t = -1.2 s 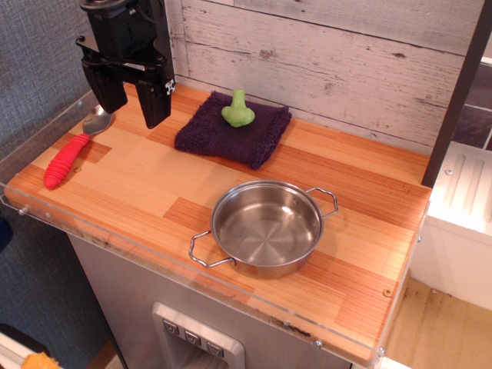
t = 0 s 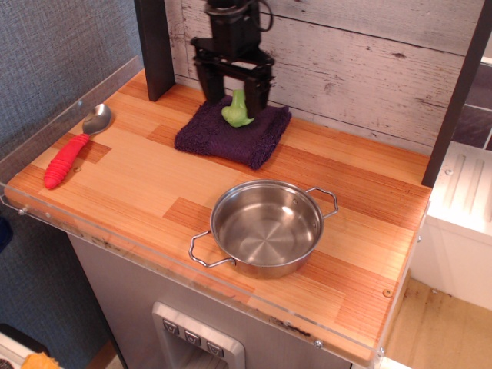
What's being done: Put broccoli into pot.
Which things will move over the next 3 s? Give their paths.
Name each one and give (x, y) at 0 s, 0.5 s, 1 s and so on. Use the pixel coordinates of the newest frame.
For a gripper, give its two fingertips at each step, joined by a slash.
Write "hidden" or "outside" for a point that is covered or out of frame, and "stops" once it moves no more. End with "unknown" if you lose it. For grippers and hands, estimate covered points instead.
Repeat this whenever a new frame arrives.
green toy broccoli: (238, 111) (238, 111) (240, 110) (242, 151) (234, 200) (250, 206) (267, 211)
purple folded towel: (233, 130) (234, 130) (237, 136) (239, 141) stops
black robot gripper: (215, 101)/(255, 115) (221, 110)/(257, 123) (224, 118)/(257, 130) (227, 157)/(260, 175) (220, 204)/(251, 230) (181, 165)/(219, 186) (143, 126)/(187, 142)

